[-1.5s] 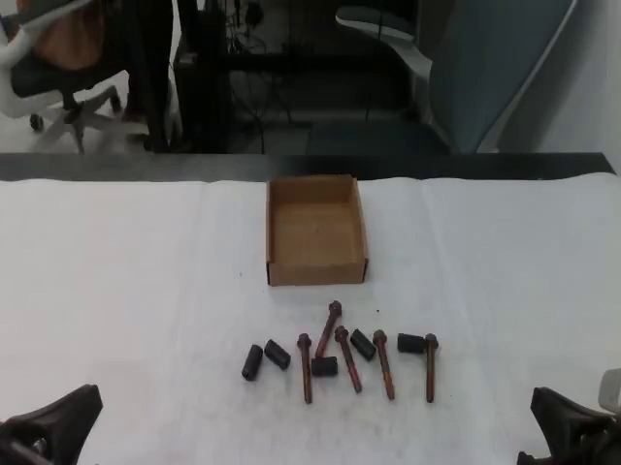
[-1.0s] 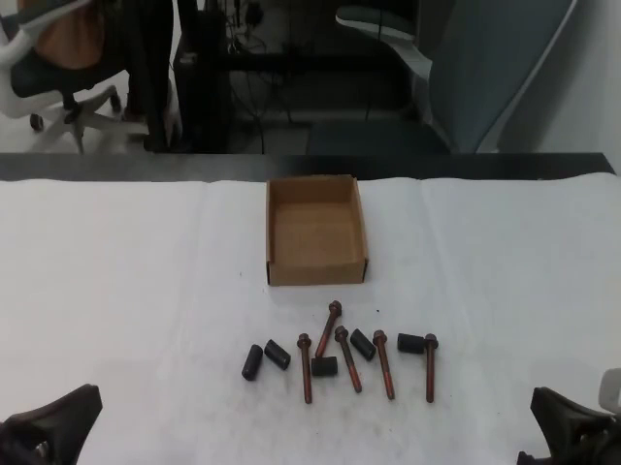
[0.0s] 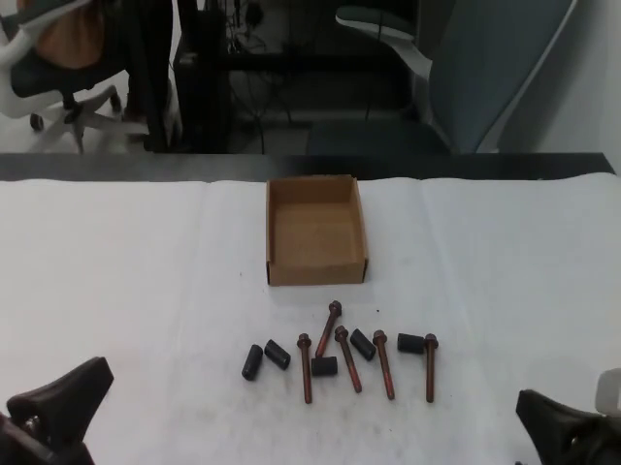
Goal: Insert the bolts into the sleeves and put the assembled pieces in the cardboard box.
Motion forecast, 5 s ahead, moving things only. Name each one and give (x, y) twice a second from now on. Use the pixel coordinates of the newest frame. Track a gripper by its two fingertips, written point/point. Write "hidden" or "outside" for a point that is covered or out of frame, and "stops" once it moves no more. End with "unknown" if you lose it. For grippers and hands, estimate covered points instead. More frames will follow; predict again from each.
black sleeve: (252, 362) (252, 362) (252, 362) (252, 362) hidden hidden (291, 303) (346, 327) (340, 328) (331, 303) (334, 308)
black sleeve: (411, 343) (411, 343) (411, 343) (411, 343) (410, 337) (408, 331) (407, 325) stops
copper-coloured bolt: (431, 367) (431, 367) (431, 367) (431, 367) (432, 367) (435, 305) (439, 242) (385, 223) (363, 229) (346, 250) (343, 244)
left gripper: (98, 358)/(106, 363) (146, 352)/(167, 363) (194, 346)/(229, 363) (243, 351)/(254, 378) (241, 360)/(252, 370) (262, 326)/(275, 339) (284, 293)/(297, 308) (338, 318)/(355, 332) (331, 317)/(348, 333) (323, 293)/(339, 308) (325, 296)/(343, 313)
right gripper: (519, 398)/(526, 391) (491, 386)/(500, 365) (464, 373)/(474, 339) (427, 358)/(448, 347) (426, 347)/(440, 344) (430, 282)/(444, 276) (435, 218)/(448, 208) (375, 184)/(394, 170) (350, 190)/(371, 171) (330, 208)/(352, 191) (326, 201)/(349, 181)

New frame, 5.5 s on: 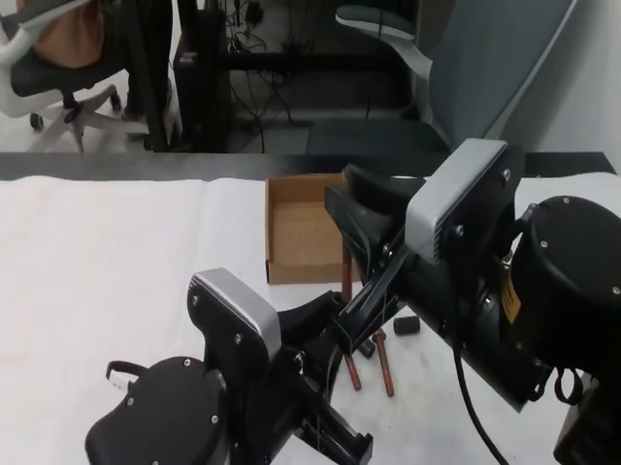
black sleeve: (342, 306) (346, 308) (331, 270) (315, 232) (300, 194) (308, 223) (320, 252) (319, 252) hidden (319, 252) (319, 252)
black sleeve: hidden hidden hidden hidden (278, 352) (278, 352) (278, 352) (278, 352) (275, 355) (269, 364) (268, 365)
copper-coloured bolt: (347, 235) (348, 239) (337, 234) (319, 212) (301, 190) (313, 211) (328, 234) stops
left gripper: (332, 294)/(349, 311) (338, 295)/(354, 312) (321, 259)/(341, 275) (307, 221)/(324, 236) (294, 184)/(308, 197) (299, 172)/(320, 190) (304, 174)/(335, 205) (300, 231)/(337, 257) (293, 320)/(336, 332) (282, 342)/(326, 347) (297, 345)/(317, 347)
right gripper: (330, 195)/(352, 172) (328, 198)/(351, 175) (323, 207)/(347, 187) (356, 248)/(381, 232) (389, 290)/(414, 277) (404, 326)/(416, 306) (406, 338)/(409, 315) (413, 322)/(415, 303) (426, 292)/(430, 276) (431, 270)/(436, 253) (436, 262)/(441, 246)

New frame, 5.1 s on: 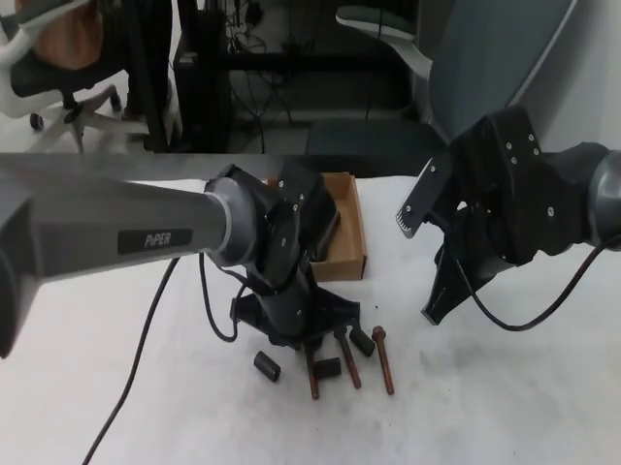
black sleeve: hidden (426, 277) (408, 313) (405, 337) (401, 361) (398, 385) (395, 389) (396, 375) (398, 356) (378, 290) (344, 191)
copper-coloured bolt: (310, 364) (297, 294) (340, 258) (354, 283) (369, 308) (383, 333) (382, 334) (388, 344) (395, 357) (377, 302) (343, 202)
left gripper: (301, 345)/(315, 346) (290, 275)/(305, 276) (324, 215)/(341, 226) (340, 234)/(358, 248) (356, 254)/(375, 270) (372, 273)/(392, 292) (371, 273)/(391, 290) (372, 289)/(403, 315) (373, 310)/(418, 347) (333, 319)/(373, 362) (265, 322)/(289, 365)
right gripper: (437, 261)/(442, 245) (422, 286)/(430, 269) (402, 330)/(409, 304) (398, 355)/(407, 328) (395, 380)/(404, 352) (391, 405)/(401, 376) (389, 411)/(398, 381) (389, 395)/(400, 366) (391, 374)/(403, 346) (372, 303)/(384, 280) (339, 200)/(349, 182)

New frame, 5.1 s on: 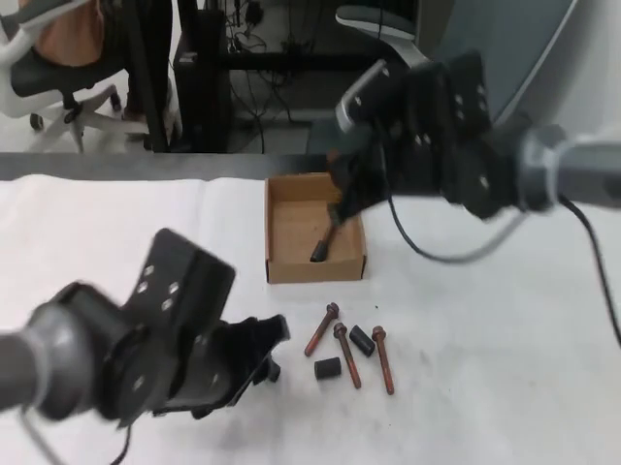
black sleeve: (319, 252) (319, 252) (300, 246) (291, 244) hidden hidden (290, 243) stops
black sleeve: (337, 171) (332, 178) (330, 219) (328, 228) stops
black sleeve: (268, 365) (266, 367) (264, 370) (268, 342) (293, 240) (294, 270) (287, 335) (299, 356) (322, 347) (322, 342) (322, 331)
copper-coloured bolt: (327, 234) (327, 234) (305, 230) (296, 227) stops
copper-coloured bolt: (336, 182) (331, 189) (332, 225) (333, 233) stops
copper-coloured bolt: (384, 359) (384, 359) (384, 359) (384, 359) (384, 359) (381, 306) (377, 240) (357, 235) (326, 270) (314, 285) (317, 276)
left gripper: (251, 323)/(272, 366) (249, 353)/(274, 369) (251, 364)/(273, 367) (259, 336)/(277, 341) (284, 231)/(302, 242) (284, 257)/(303, 271) (277, 321)/(297, 337) (288, 342)/(309, 359) (311, 333)/(333, 353) (311, 326)/(333, 345) (311, 314)/(333, 334)
right gripper: (333, 179)/(342, 163) (327, 185)/(336, 171) (324, 208)/(336, 182) (356, 233)/(362, 200) (374, 344)/(389, 324) (374, 308)/(390, 292) (372, 231)/(385, 215) (350, 222)/(363, 204) (316, 258)/(329, 238) (303, 274)/(315, 253) (306, 263)/(319, 242)

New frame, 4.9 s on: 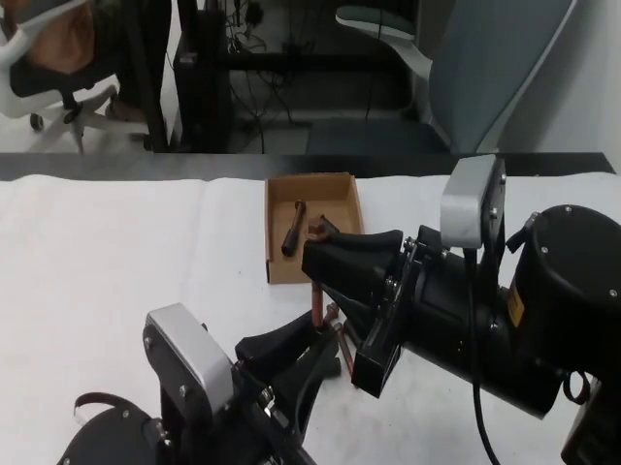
black sleeve: (323, 332) (316, 325) (303, 272) (289, 220) (295, 183) (309, 189) (317, 209) stops
copper-coloured bolt: (317, 274) (316, 283) (303, 254) (289, 225) (294, 192) (312, 191) (325, 210) stops
left gripper: (312, 316)/(335, 336) (305, 306)/(328, 327) (291, 256)/(313, 274) (278, 207)/(298, 221) (286, 174)/(304, 186) (287, 155)/(312, 170) (279, 158)/(313, 176) (284, 236)/(314, 246) (290, 314)/(316, 315) (275, 320)/(300, 321) (255, 309)/(280, 310)
right gripper: (306, 262)/(319, 240) (306, 271)/(320, 250) (325, 311)/(337, 290) (345, 350)/(354, 331) (358, 346)/(371, 321) (356, 333)/(377, 319) (352, 334)/(378, 336) (369, 333)/(390, 322) (386, 332)/(401, 308) (377, 329)/(390, 307) (362, 326)/(373, 310)

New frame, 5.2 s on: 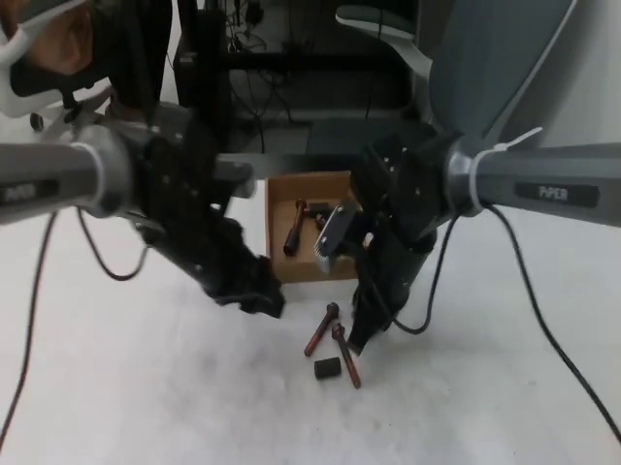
black sleeve: hidden hidden (445, 282) (445, 283) (450, 297) (414, 350) (374, 394) (365, 373) (364, 359) (382, 321) (400, 284)
copper-coloured bolt: (321, 328) (321, 328) (321, 328) (319, 327) (321, 278) (348, 294) (374, 319) (365, 313) (362, 304) (381, 289) (400, 274)
left gripper: (247, 304)/(272, 305) (286, 295)/(310, 291) (305, 322)/(331, 323) (315, 323)/(331, 328) (319, 266)/(332, 272) (342, 260)/(361, 275) (362, 267)/(388, 290) (353, 262)/(379, 283) (342, 261)/(369, 282) (327, 285)/(359, 320) (312, 310)/(348, 359)
right gripper: (356, 325)/(367, 311) (417, 300)/(423, 284) (439, 295)/(446, 276) (441, 296)/(449, 276) (445, 314)/(455, 290) (407, 370)/(418, 341) (364, 414)/(378, 382) (351, 390)/(372, 359) (354, 377)/(373, 346) (371, 335)/(390, 308) (388, 292)/(407, 270)

